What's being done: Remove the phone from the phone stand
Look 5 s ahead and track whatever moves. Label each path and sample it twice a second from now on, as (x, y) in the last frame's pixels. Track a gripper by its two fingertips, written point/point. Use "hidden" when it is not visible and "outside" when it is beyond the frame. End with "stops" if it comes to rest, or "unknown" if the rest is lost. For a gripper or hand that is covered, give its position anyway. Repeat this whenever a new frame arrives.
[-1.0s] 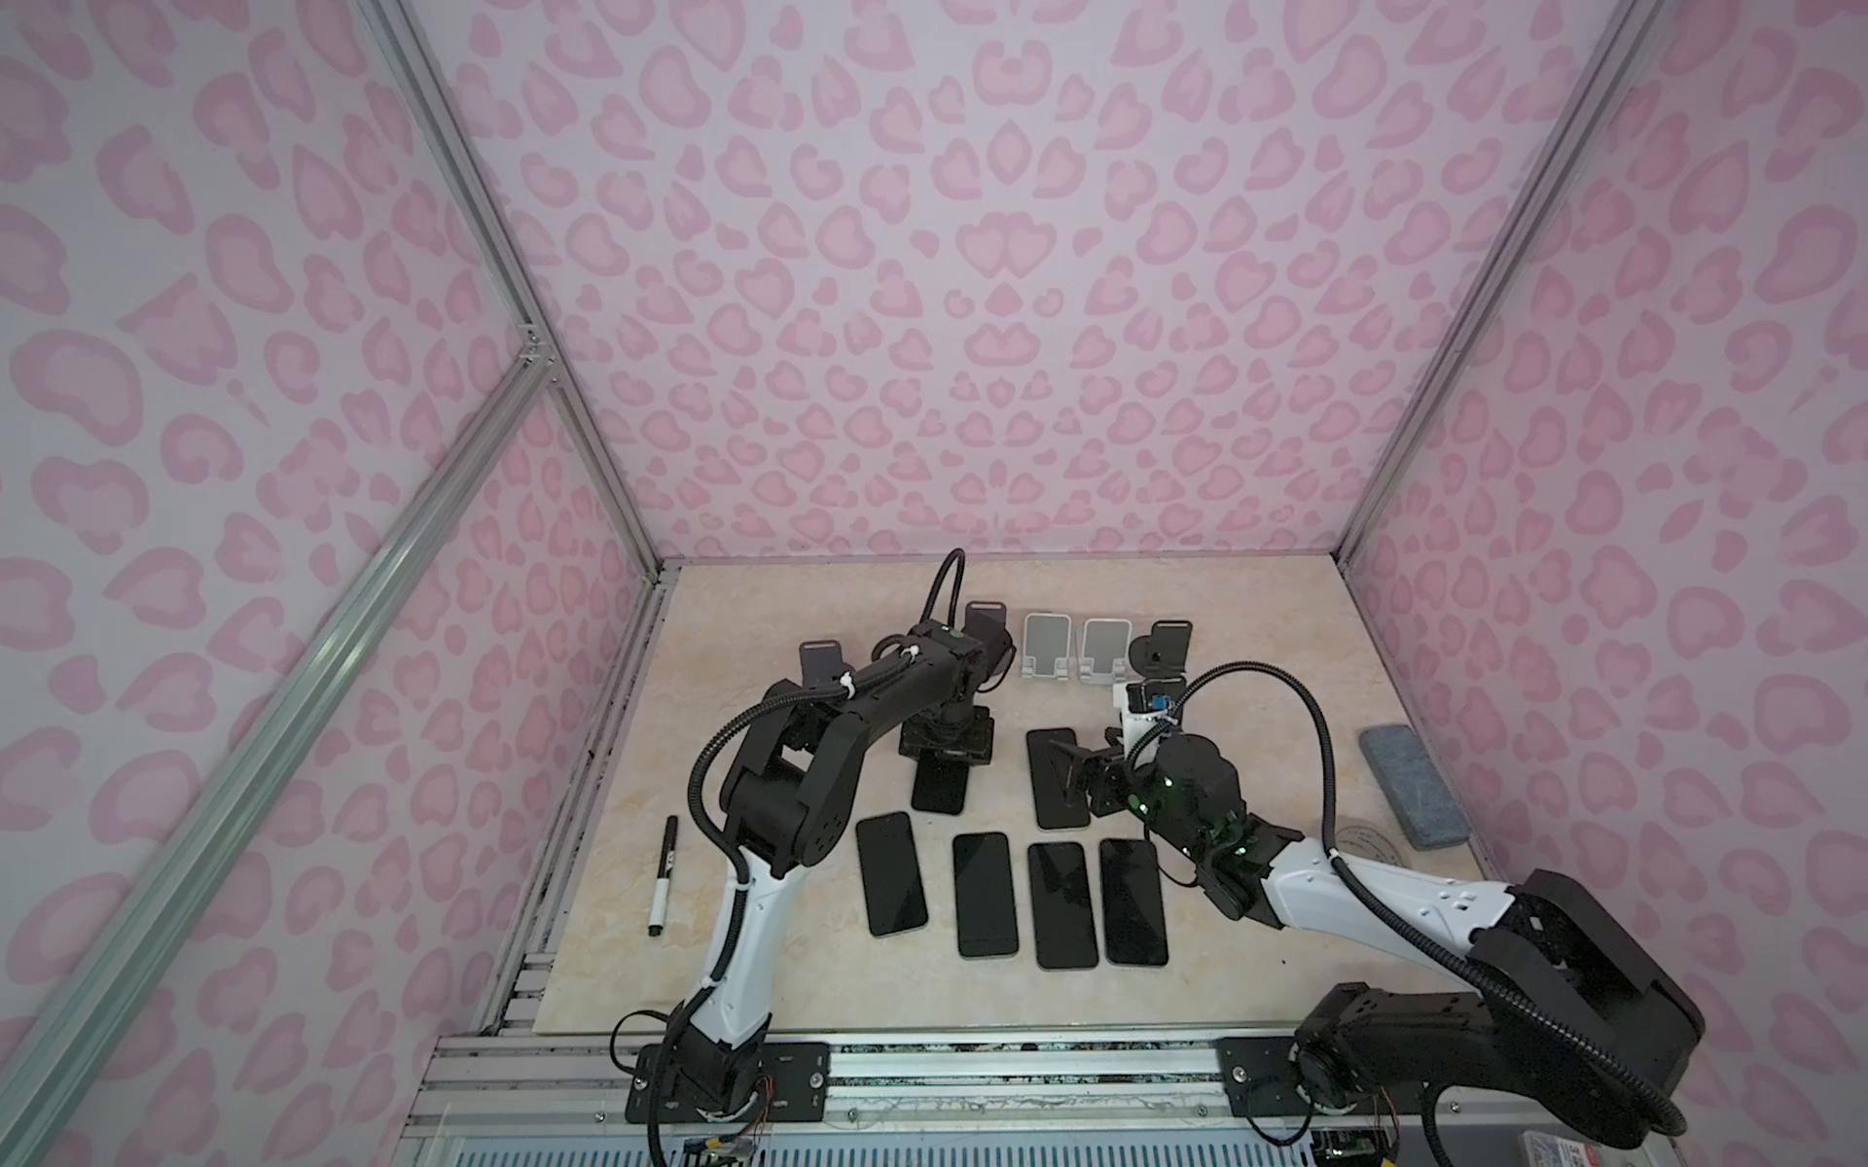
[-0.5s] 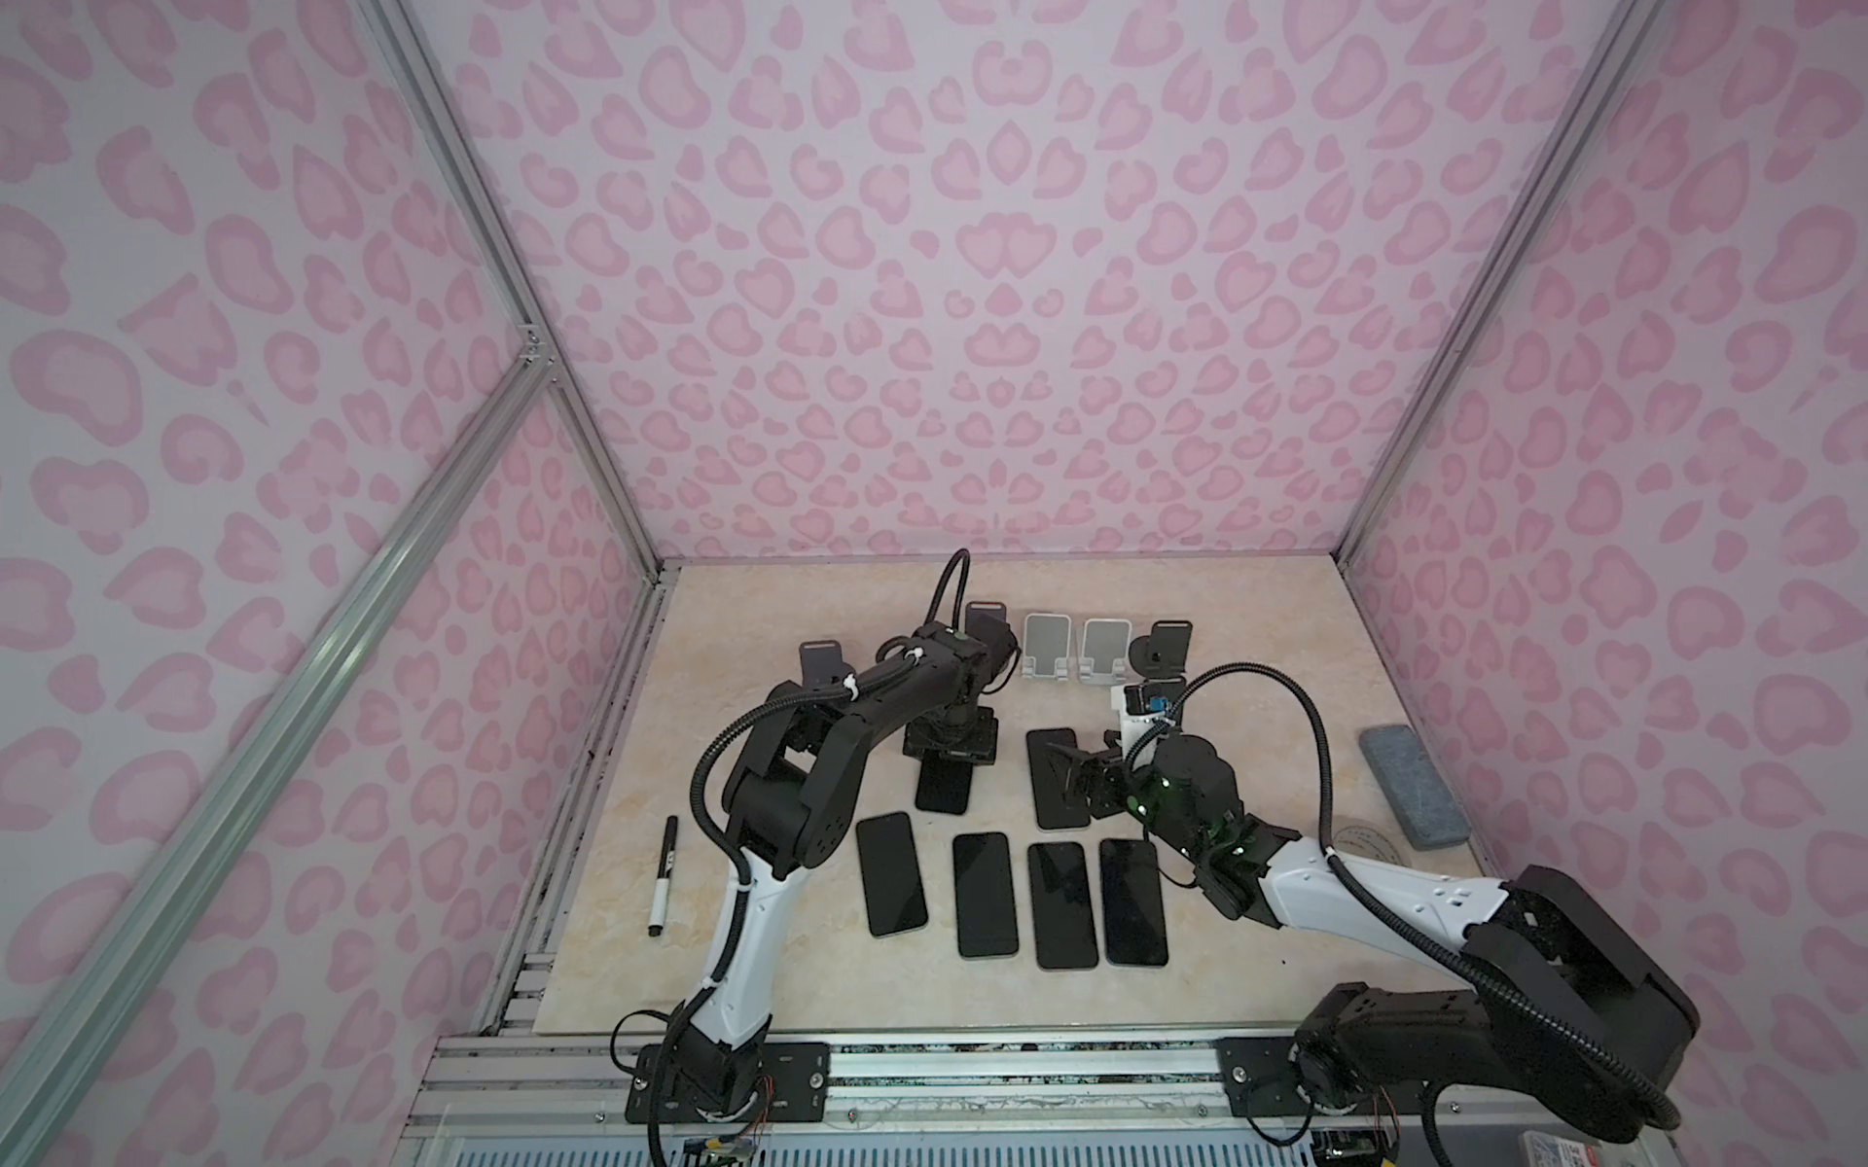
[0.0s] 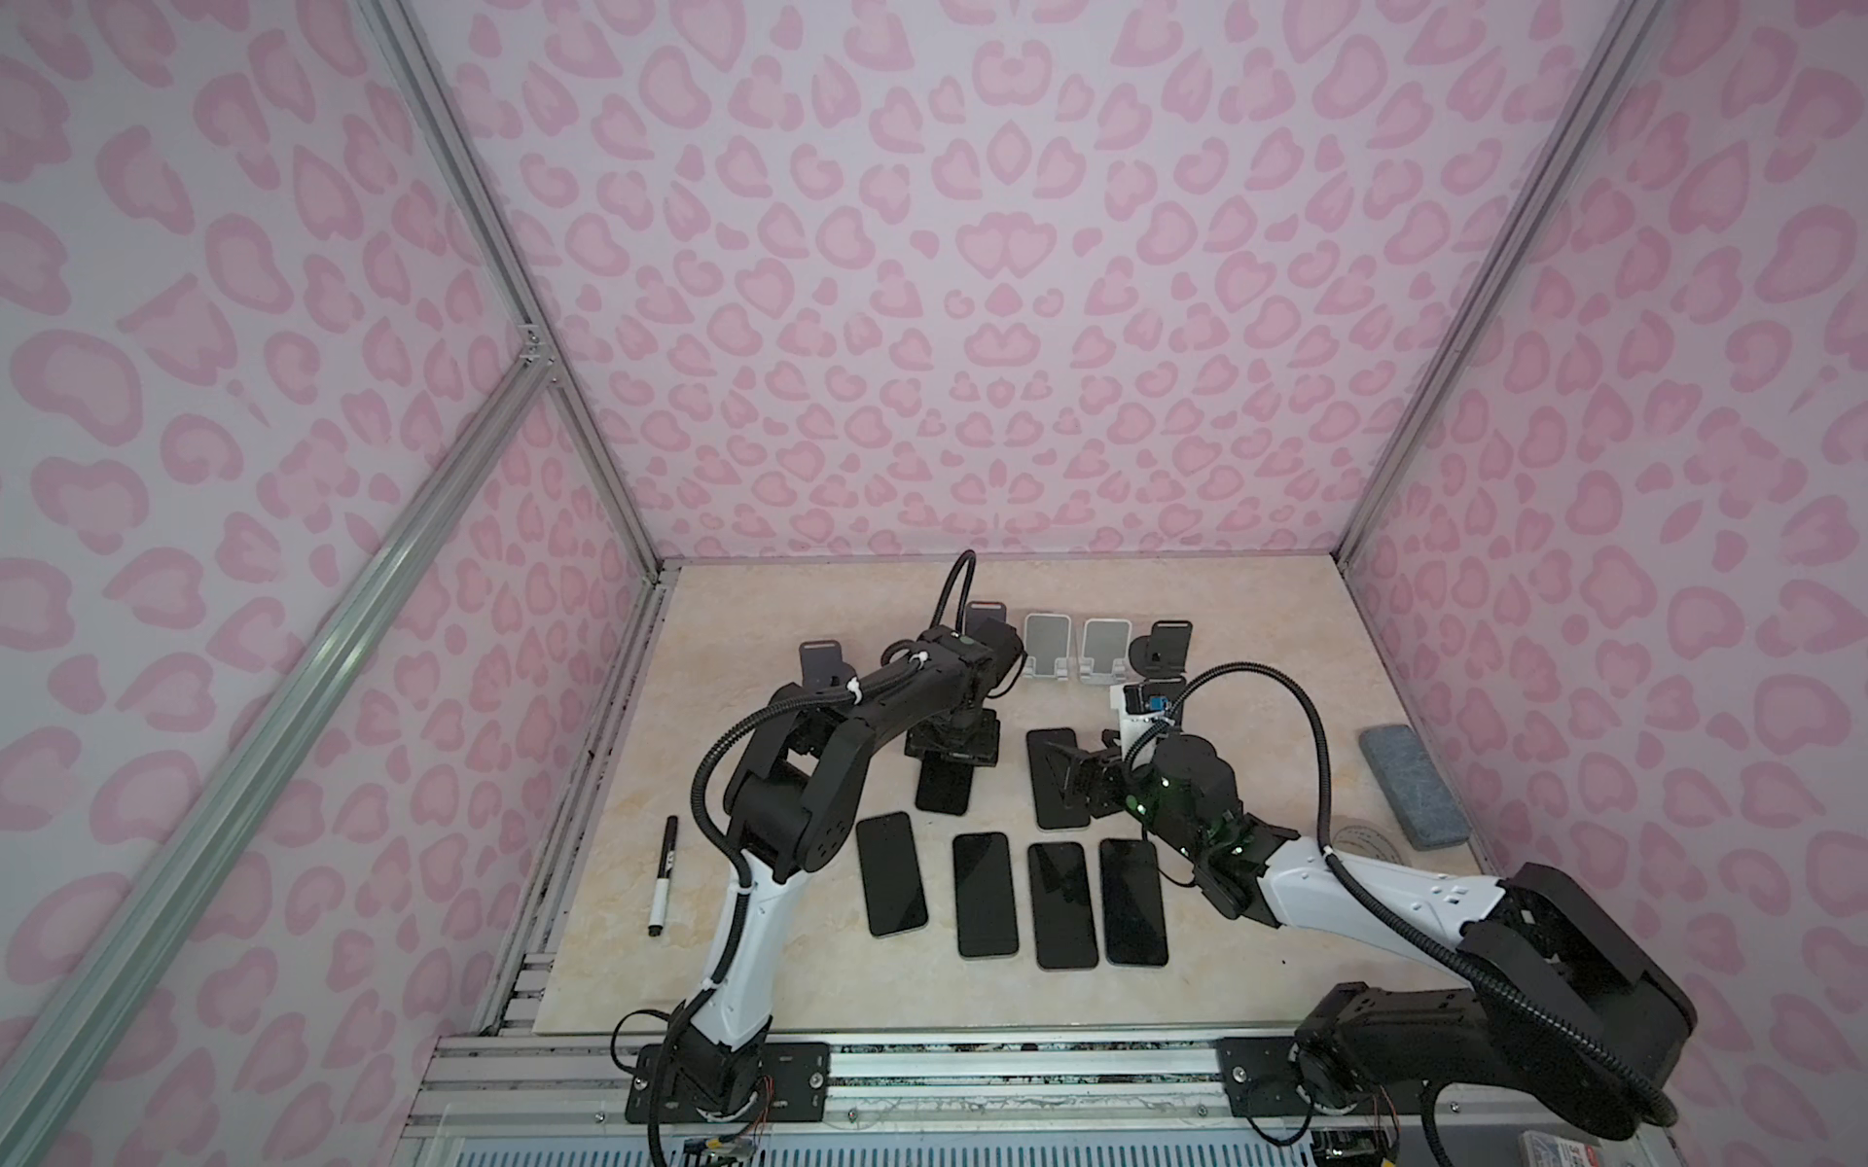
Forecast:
robot's left gripper: (924, 763)/(975, 771) (919, 765)/(976, 775) (924, 759)/(981, 769) (918, 649)/(997, 664) (749, 719)/(838, 711) (723, 709)/(807, 705) (695, 748)/(771, 734) (715, 713)/(786, 707) stops
robot's right gripper: (1045, 748)/(1100, 736) (1045, 747)/(1101, 735) (1048, 744)/(1103, 731) (1071, 732)/(1134, 721) (1077, 672)/(1159, 655) (1217, 660)/(1301, 675) (1247, 686)/(1334, 696) (1236, 741)/(1316, 750) (1259, 699)/(1338, 719) stops

